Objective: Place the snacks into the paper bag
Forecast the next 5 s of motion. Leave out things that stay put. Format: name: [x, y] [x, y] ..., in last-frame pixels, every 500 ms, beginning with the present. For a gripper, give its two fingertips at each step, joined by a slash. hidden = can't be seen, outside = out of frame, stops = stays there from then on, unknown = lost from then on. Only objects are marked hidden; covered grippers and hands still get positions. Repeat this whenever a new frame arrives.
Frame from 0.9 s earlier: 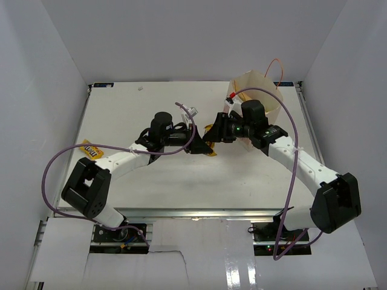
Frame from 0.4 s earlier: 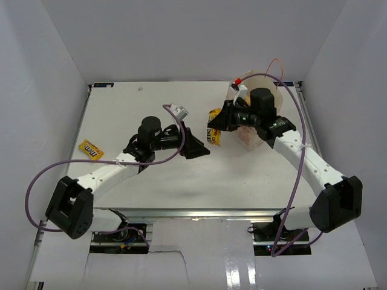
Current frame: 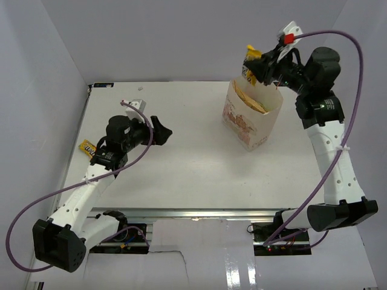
yellow candy packet: [251, 65] [255, 86] [257, 101] [257, 101] [257, 101] hidden [257, 101] hidden [257, 101] stops
yellow candy packet: [91, 149] hidden [91, 149] [91, 149] [109, 147] [168, 134] [208, 130] [216, 127] [233, 97] [251, 75] [257, 86]
robot's left gripper: [155, 129]/[172, 131] [116, 148]/[132, 137] [93, 156]/[105, 141] [85, 158]/[96, 146] [95, 153]/[100, 147] [158, 136]/[161, 134] [211, 135]/[213, 136] [214, 136]/[216, 137] [207, 129]/[215, 137] [193, 130]/[204, 140] [189, 131]/[202, 139]
robot's right gripper: [244, 62]/[248, 59] [253, 78]/[256, 76] [253, 83]/[262, 75] [250, 98]/[261, 86] [249, 102]/[260, 90] [239, 110]/[246, 98] [211, 129]/[223, 126] [210, 125]/[217, 127] [214, 114]/[216, 114] [256, 47]/[260, 44] [253, 80]/[266, 72]

